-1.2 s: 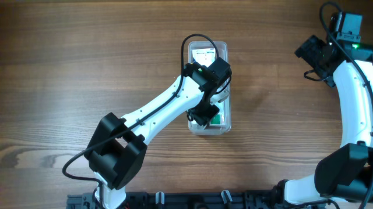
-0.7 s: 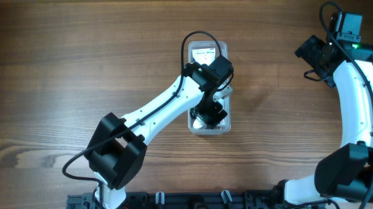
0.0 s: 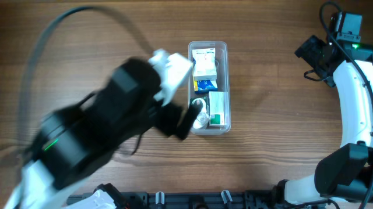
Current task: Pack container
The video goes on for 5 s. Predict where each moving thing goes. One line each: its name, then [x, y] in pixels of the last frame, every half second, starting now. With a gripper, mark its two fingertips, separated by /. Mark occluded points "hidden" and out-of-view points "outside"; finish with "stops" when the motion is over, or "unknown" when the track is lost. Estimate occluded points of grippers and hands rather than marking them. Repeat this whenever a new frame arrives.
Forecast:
robot's left gripper: [162, 84]/[197, 109] [129, 117]/[164, 142] [119, 106]/[154, 118] [105, 105]/[138, 113] [103, 104]/[135, 110] [107, 109]/[137, 113] stops
robot's right gripper: [304, 53]/[326, 73] [304, 53]/[327, 73] [304, 53]/[327, 73] [304, 53]/[327, 73] [304, 53]/[327, 73] [304, 53]/[327, 73] [304, 53]/[327, 73] [338, 41]/[364, 69] [319, 80]/[344, 96] [277, 102]/[299, 106] [266, 108]/[299, 105]

